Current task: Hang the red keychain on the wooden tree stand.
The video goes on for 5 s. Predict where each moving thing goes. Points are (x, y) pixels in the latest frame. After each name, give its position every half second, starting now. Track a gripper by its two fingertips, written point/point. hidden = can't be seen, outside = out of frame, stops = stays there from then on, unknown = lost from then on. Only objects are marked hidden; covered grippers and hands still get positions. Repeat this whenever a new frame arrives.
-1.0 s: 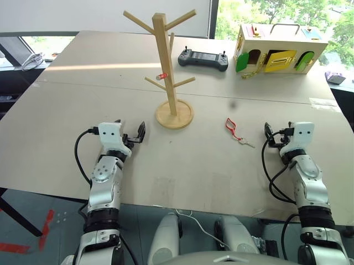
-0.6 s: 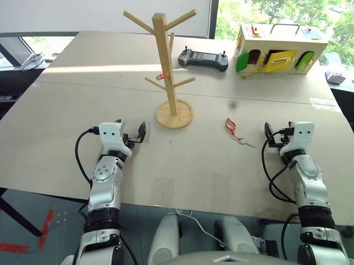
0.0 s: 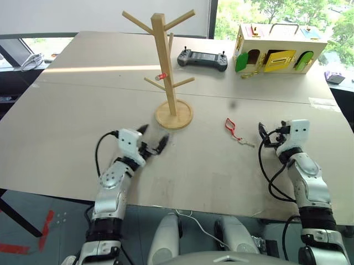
red keychain with keys: (237, 134) (237, 134) (237, 134) (237, 134) (235, 131) (232, 128) (221, 89) (195, 88) (166, 86) (159, 86) (171, 87)
left gripper: (149, 124)/(169, 134) (184, 139)/(198, 161) (189, 141)/(201, 165) (189, 141)/(201, 164) (186, 138)/(199, 160) (183, 134)/(196, 155) (143, 84)/(164, 104) (134, 95)/(156, 113) (126, 98)/(148, 116) (123, 101)/(146, 118) (123, 99)/(146, 118)
right gripper: (260, 123)/(283, 121) (228, 113)/(252, 113) (226, 129)/(251, 128) (219, 129)/(243, 128) (224, 130)/(239, 129) (230, 128)/(233, 126) (222, 86)/(224, 83) (196, 83)/(198, 79) (171, 82)/(172, 78) (162, 83)/(164, 78) (169, 79)/(177, 65)

